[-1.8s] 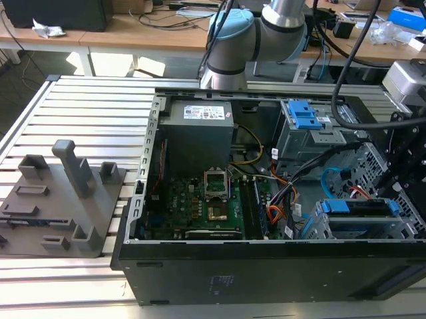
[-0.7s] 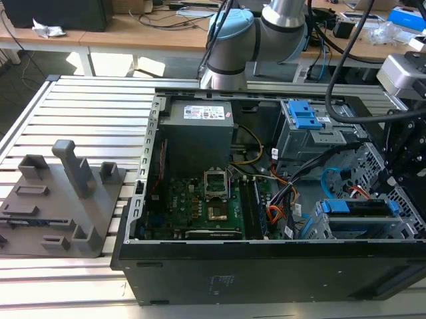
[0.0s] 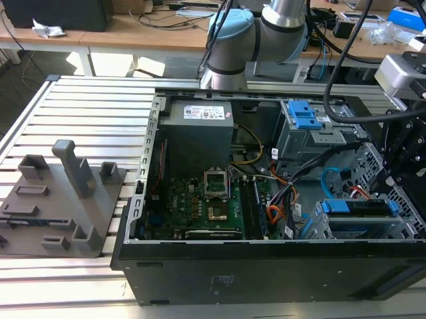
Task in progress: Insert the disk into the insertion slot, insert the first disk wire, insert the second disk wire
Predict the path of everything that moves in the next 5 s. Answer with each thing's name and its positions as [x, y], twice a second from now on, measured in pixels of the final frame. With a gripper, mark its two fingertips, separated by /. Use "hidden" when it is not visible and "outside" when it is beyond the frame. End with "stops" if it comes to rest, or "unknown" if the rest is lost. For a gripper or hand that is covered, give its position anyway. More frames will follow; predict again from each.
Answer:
gripper: [382, 184]/[382, 184] [381, 184]/[382, 184] [381, 184]/[382, 184] [379, 180]/[383, 188] [373, 170]/[377, 178] [368, 167]/[371, 174] [365, 167]/[369, 174] [360, 166]/[364, 173] [356, 166]/[359, 173] [355, 164]/[359, 171] [353, 161]/[357, 168]

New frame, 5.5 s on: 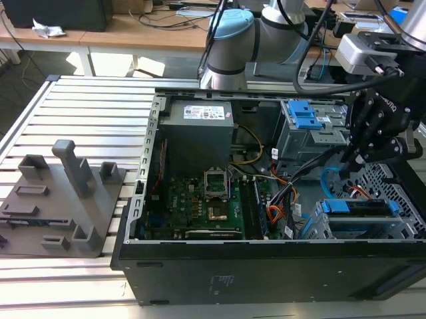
blue SATA cable with black connector: [332, 179] [332, 179] [332, 179] [332, 179] [332, 180] [332, 180] [333, 179] [333, 182] [335, 186] stops
gripper: [349, 159]/[353, 166] [347, 160]/[352, 167] [345, 163]/[350, 170] [345, 167]/[350, 174] [346, 170]/[352, 177] [347, 172]/[351, 176] [348, 173]/[350, 176] [350, 177]/[353, 180] [356, 188]/[358, 191] stops

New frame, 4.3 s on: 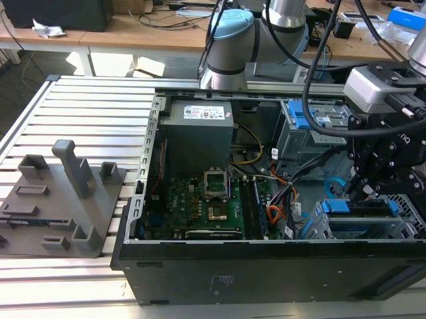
gripper: [357, 190]/[360, 193] [357, 190]/[360, 194] [357, 190]/[359, 194] [355, 191]/[357, 195] [355, 193]/[357, 197] [359, 194]/[361, 197] [362, 192]/[364, 195] stops

